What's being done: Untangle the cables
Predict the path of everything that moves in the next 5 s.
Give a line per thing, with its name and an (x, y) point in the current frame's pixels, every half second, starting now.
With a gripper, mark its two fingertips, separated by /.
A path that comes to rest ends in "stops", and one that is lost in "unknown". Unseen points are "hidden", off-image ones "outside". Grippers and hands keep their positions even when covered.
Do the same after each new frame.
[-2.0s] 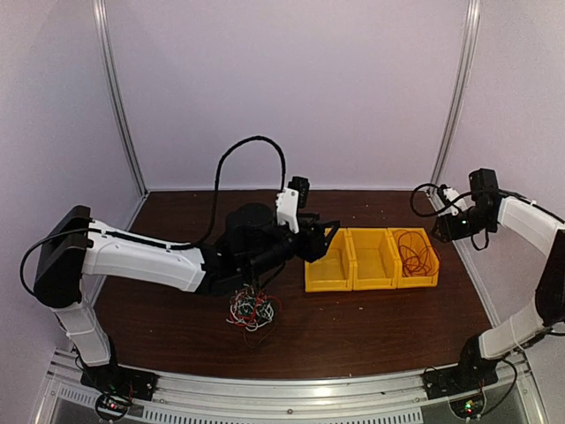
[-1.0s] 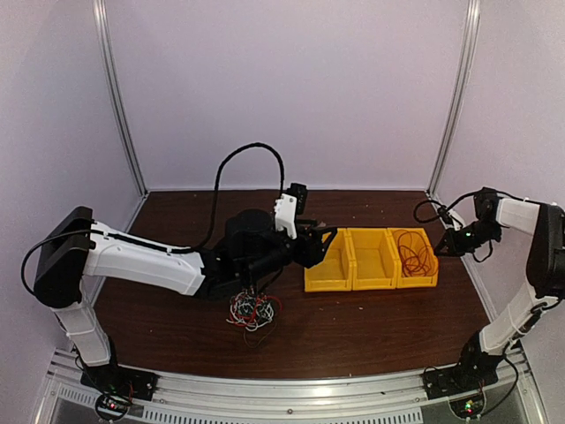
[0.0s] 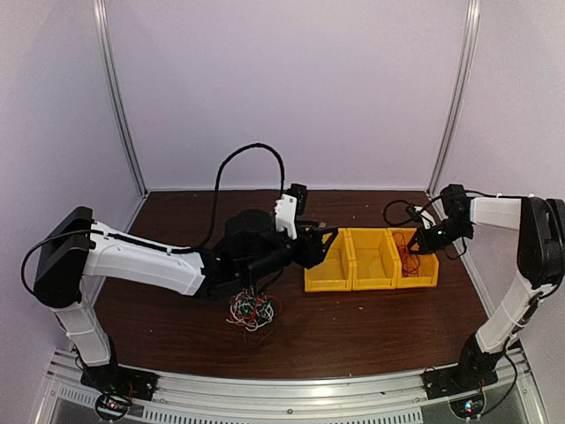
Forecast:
red cable: (256, 310) (256, 310) (256, 310) (256, 310) (256, 309) (256, 305) (246, 253) (240, 201) (243, 215) (238, 218) (236, 200)
white cable: (251, 309) (251, 309) (251, 309) (251, 309) (251, 309) (251, 309) (249, 288) (244, 265) (249, 280) (245, 283) (246, 268)
thin dark green cable: (254, 316) (254, 316) (254, 316) (254, 316) (254, 316) (254, 316) (250, 291) (245, 263) (248, 276) (246, 282) (241, 272)
robot's left gripper: (318, 225)/(337, 231) (298, 223)/(321, 230) (245, 254)/(269, 263) (240, 284)/(259, 289) (233, 290)/(251, 293) (233, 288)/(251, 291) (233, 291)/(252, 294) (228, 290)/(247, 293) (191, 247)/(216, 258) (214, 231)/(246, 249) (232, 244)/(252, 254)
robot's right gripper: (406, 251)/(406, 251) (411, 235)/(421, 233) (384, 224)/(391, 217) (311, 295)/(313, 284) (276, 304)/(278, 294) (273, 299)/(273, 299) (248, 222)/(248, 222) (247, 152)/(247, 152) (251, 180)/(251, 180) (244, 177)/(244, 177) (241, 165)/(241, 165)

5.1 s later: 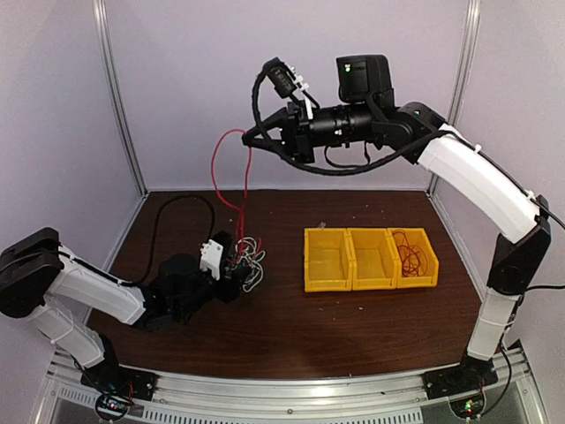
red cable: (236, 194) (272, 127) (269, 137) (293, 171) (347, 159) (379, 176) (391, 174) (414, 156) (414, 186) (413, 215) (411, 236)
white cable: (247, 263) (262, 295) stops
thin dark green cable: (240, 268) (244, 294) stops
robot's left gripper: (231, 259)/(250, 268) (219, 279)/(236, 287) (212, 266)/(232, 275) (196, 235)/(221, 247) (210, 253)/(234, 266) (215, 258)/(238, 270) (216, 260)/(239, 273) (219, 261)/(242, 274) (219, 260)/(243, 273) (223, 261)/(246, 274) (224, 265)/(248, 278)
robot's right gripper: (245, 139)/(245, 139) (302, 45)/(302, 45) (304, 58)/(304, 58) (308, 104)/(308, 104) (371, 104)/(371, 104) (399, 126)/(399, 126) (405, 137)/(405, 137) (448, 103)/(448, 103) (448, 137)/(448, 137) (435, 187)/(435, 187) (425, 220)/(425, 220)

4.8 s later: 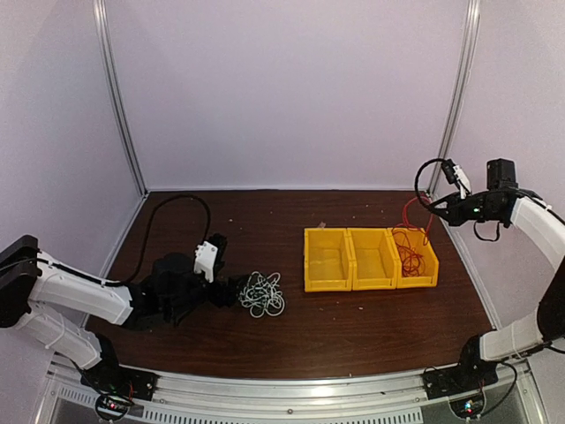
red cable: (412, 233) (410, 243) (411, 247) (408, 247) (407, 250) stops
robot's right gripper: (429, 208)/(429, 208) (424, 231)/(424, 231) (427, 233)/(427, 233) (420, 231)/(420, 231) (413, 237)/(413, 237) (414, 242)/(414, 242) (414, 227)/(425, 224) (401, 253)/(413, 248) (407, 255)/(412, 252) (405, 261)/(405, 261) (408, 250)/(415, 247)

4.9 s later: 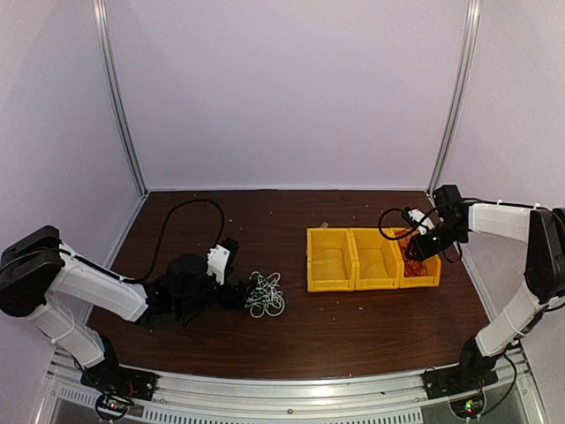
thin dark green cable: (245, 292) (245, 292) (245, 292) (245, 292) (245, 292) (245, 292) (245, 292) (245, 292) (245, 292) (246, 292) (248, 279)
robot's left gripper: (234, 269)/(257, 282) (224, 247)/(251, 260) (226, 266)/(252, 275) (210, 279)/(235, 285) (205, 273)/(231, 279) (205, 274)/(231, 280) (205, 275)/(231, 281) (206, 276)/(232, 282) (203, 277)/(229, 283) (203, 278)/(229, 283) (209, 274)/(234, 282)
robot's right gripper: (406, 255)/(412, 253) (387, 237)/(395, 229) (316, 274)/(318, 264) (271, 290)/(272, 276) (264, 303)/(265, 291) (268, 301)/(271, 289) (269, 299)/(272, 285) (257, 284)/(260, 275) (262, 293)/(267, 280) (273, 298)/(275, 291) (267, 266)/(267, 266)

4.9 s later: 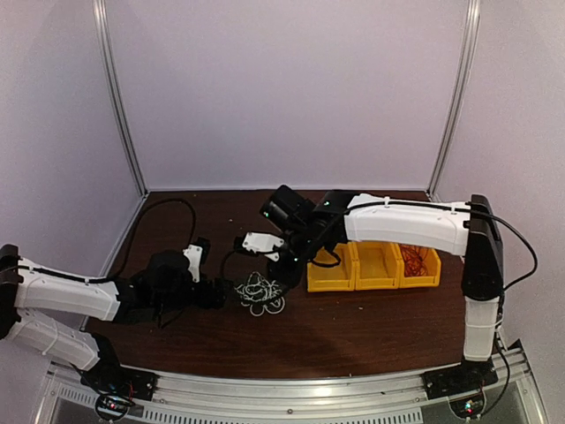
white cable: (260, 293) (259, 241) (256, 253) (254, 270) (249, 288) (246, 294) (245, 294) (247, 287) (232, 286) (215, 288) (215, 289)
thin dark green cable: (247, 290) (250, 232) (248, 234) (246, 240) (247, 218) (269, 175) (297, 136) (323, 126) (307, 182) (271, 286) (286, 310)
robot's left gripper: (207, 277)/(232, 284) (203, 247)/(225, 260) (215, 240)/(238, 256) (242, 234)/(260, 245) (238, 266)/(255, 277) (227, 281)/(247, 293) (227, 280)/(249, 291) (229, 274)/(251, 283) (205, 275)/(229, 282) (169, 259)/(196, 262) (173, 262)/(201, 267)
robot's right gripper: (271, 277)/(271, 277) (259, 176)/(259, 176) (246, 200)/(246, 200) (241, 202)/(241, 202) (250, 137)/(250, 137) (319, 46)/(319, 46) outside outside (384, 37)/(384, 37) (327, 279)/(327, 277) (298, 281)/(298, 263)

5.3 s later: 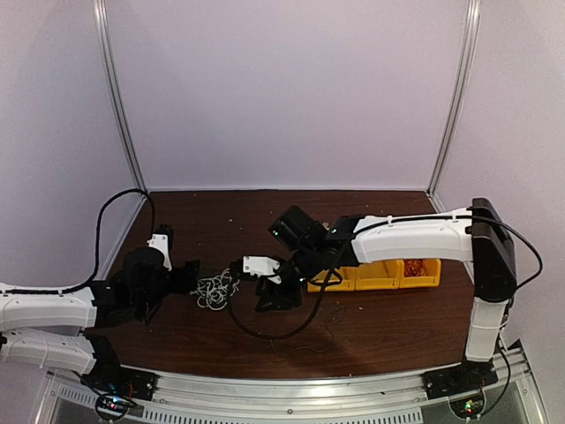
white cable: (215, 290) (212, 290) (211, 290) (215, 290) (236, 302) (231, 298) (226, 298) (229, 298) (227, 292) (220, 282) (224, 275)
thin dark green cable: (296, 325) (296, 325) (296, 325) (273, 303) (234, 280) (231, 276) (231, 276) (228, 265) (245, 207) (295, 151) (327, 128)
robot's left gripper: (170, 260)/(198, 262) (162, 262)/(190, 260) (160, 266)/(188, 264) (179, 274)/(207, 282) (196, 267)/(219, 281) (218, 267)/(236, 283) (205, 262)/(221, 274) (221, 270)/(231, 277) (215, 280)/(227, 288) (199, 277)/(218, 283) (201, 273)/(221, 278)
robot's right gripper: (258, 309)/(258, 294) (239, 322)/(241, 306) (234, 317)/(234, 316) (220, 270)/(220, 270) (209, 202)/(209, 202) (209, 209)/(209, 209) (211, 208)/(211, 208) (209, 200)/(209, 200) (267, 67)/(267, 67) (329, 24)/(329, 24) outside

